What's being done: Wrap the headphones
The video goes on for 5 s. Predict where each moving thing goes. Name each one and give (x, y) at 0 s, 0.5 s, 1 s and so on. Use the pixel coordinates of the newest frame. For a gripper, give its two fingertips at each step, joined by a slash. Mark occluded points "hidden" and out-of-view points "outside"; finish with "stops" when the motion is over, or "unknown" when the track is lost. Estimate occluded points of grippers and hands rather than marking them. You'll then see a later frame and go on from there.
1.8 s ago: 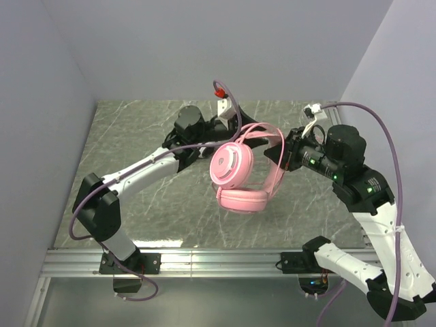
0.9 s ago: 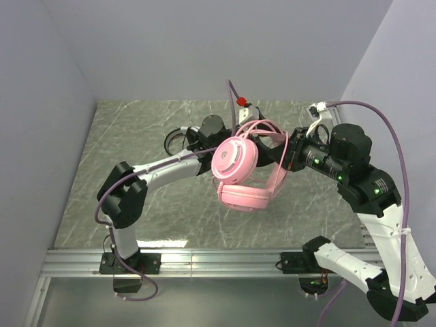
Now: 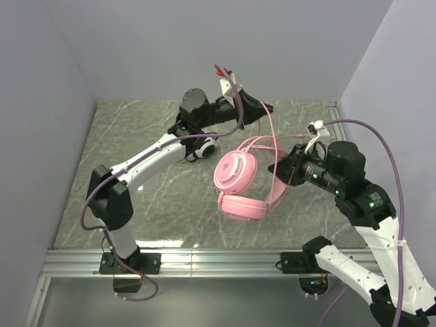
pink headphones with cable: (249, 180) (249, 179) (251, 170) (254, 147) (258, 127) (262, 112) (277, 103) (287, 107) (291, 114) (287, 133) (272, 154)
left gripper: (273, 107)/(273, 110) (259, 109)/(259, 111) (251, 119)/(251, 122) (261, 137)/(261, 140) (262, 158)/(262, 161) (265, 179)/(265, 182) (263, 200)/(262, 203) (268, 211)/(268, 214) (262, 217)/(262, 220) (246, 200)/(244, 202) (237, 183)/(236, 185)
right gripper: (268, 168)/(271, 172) (272, 169)/(275, 172) (276, 162)/(279, 166) (279, 139)/(282, 144) (284, 121)/(287, 125) (290, 109)/(294, 114) (311, 116)/(311, 122) (315, 128)/(315, 133) (313, 133)/(312, 138) (305, 144)/(305, 149) (295, 157)/(294, 162)

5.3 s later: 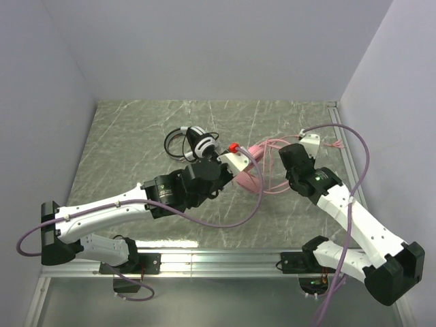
pink headphones with cable: (260, 168) (254, 173) (248, 180) (244, 182) (244, 183) (243, 185) (245, 176) (248, 160) (248, 147) (250, 136) (260, 123)
left gripper: (234, 173)/(232, 176) (237, 149)/(237, 152) (238, 140)/(238, 143) (239, 136)/(239, 138) (244, 136)/(244, 139) (250, 137)/(250, 140) (257, 141)/(257, 144) (266, 148)/(266, 151) (272, 155)/(272, 158) (272, 163)/(271, 166) (270, 177)/(270, 180)
right gripper: (287, 166)/(286, 170) (281, 170)/(281, 175) (278, 176)/(278, 182) (273, 176)/(274, 180) (271, 175)/(273, 179) (269, 174)/(272, 178) (272, 164)/(275, 168) (277, 149)/(280, 153) (278, 137)/(281, 141) (280, 128)/(283, 132) (292, 121)/(294, 126)

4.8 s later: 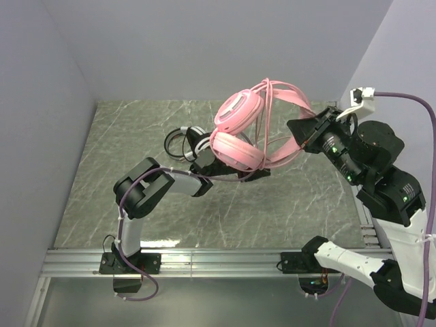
pink headphones with cable: (255, 128) (269, 112) (285, 104) (286, 122) (285, 142) (272, 160) (256, 172) (259, 176) (251, 185) (249, 193) (252, 183)
left gripper: (270, 171)/(270, 174) (268, 189)/(268, 191) (261, 198)/(261, 201) (256, 203)/(255, 206) (246, 192)/(245, 194) (239, 180)/(237, 183) (234, 163)/(233, 166) (233, 154)/(232, 157) (230, 143)/(230, 147) (235, 130)/(237, 136) (229, 139)/(234, 155)
right gripper: (287, 123)/(290, 127) (303, 119)/(304, 125) (315, 126)/(315, 131) (309, 139)/(310, 143) (306, 151)/(306, 155) (295, 162)/(294, 167) (284, 171)/(284, 176) (288, 175)/(287, 179) (281, 179)/(281, 184) (277, 180)/(279, 185) (281, 172)/(283, 176)

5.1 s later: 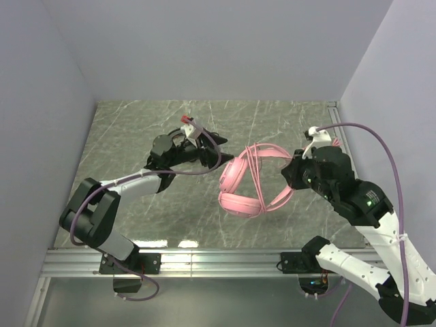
pink headphones with cable: (252, 182) (252, 176) (252, 175) (249, 170) (248, 168) (247, 166) (247, 163) (249, 158) (251, 152) (246, 147) (243, 143)
left gripper: (228, 140)/(234, 157) (236, 141)/(232, 164) (248, 139)/(241, 161) (257, 142)/(258, 162) (263, 144)/(266, 161) (273, 146)/(274, 157) (275, 147)/(275, 151) (271, 154)/(271, 157) (268, 156)/(268, 159) (278, 146)/(277, 150) (284, 139)/(283, 143)
right gripper: (281, 170)/(283, 174) (282, 165)/(284, 169) (280, 163)/(282, 167) (277, 161)/(280, 165) (275, 160)/(278, 163) (275, 159)/(278, 163) (276, 156)/(279, 160) (280, 151)/(282, 155) (282, 146)/(284, 150) (276, 141)/(279, 145) (272, 137)/(274, 141)

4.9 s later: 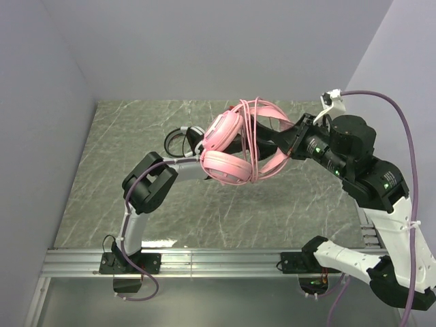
pink headphones with cable: (243, 143) (243, 140) (243, 138) (243, 136) (254, 121) (268, 111) (271, 117) (272, 121) (276, 117) (284, 120) (286, 129)
left gripper: (284, 139)/(283, 143) (284, 140)/(283, 144) (283, 141)/(283, 144) (286, 144)/(285, 147) (287, 168)/(287, 171) (281, 185)/(281, 188) (264, 178)/(264, 180) (251, 173)/(251, 175) (258, 182)/(258, 185) (269, 184)/(268, 187) (282, 193)/(282, 196)
right gripper: (272, 138)/(275, 142) (271, 135)/(274, 139) (271, 132)/(273, 136) (270, 131)/(273, 135) (283, 122)/(286, 126) (299, 116)/(301, 120) (301, 122)/(303, 126) (303, 125)/(305, 129) (307, 124)/(308, 129) (312, 135)/(314, 140) (311, 143)/(313, 147)

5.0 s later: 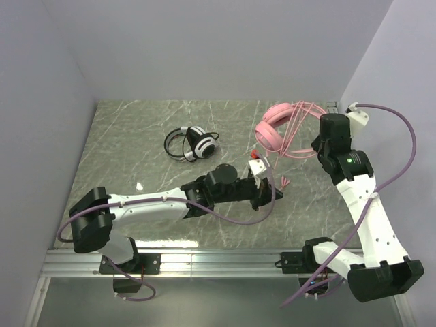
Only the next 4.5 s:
pink headphones with cable: (286, 129) (286, 133) (285, 137) (282, 146) (282, 139) stops
left gripper: (283, 193)/(283, 196) (270, 184)/(268, 187) (256, 174)/(254, 177) (248, 153)/(246, 178) (223, 165)/(240, 195) (223, 168)/(246, 195) (223, 185)/(240, 204) (225, 196)/(237, 208) (229, 202)/(237, 210) (232, 208)/(234, 212)
right gripper: (311, 143)/(313, 147) (310, 146)/(311, 151) (308, 150)/(309, 154) (303, 156)/(305, 160) (306, 151)/(308, 155) stops

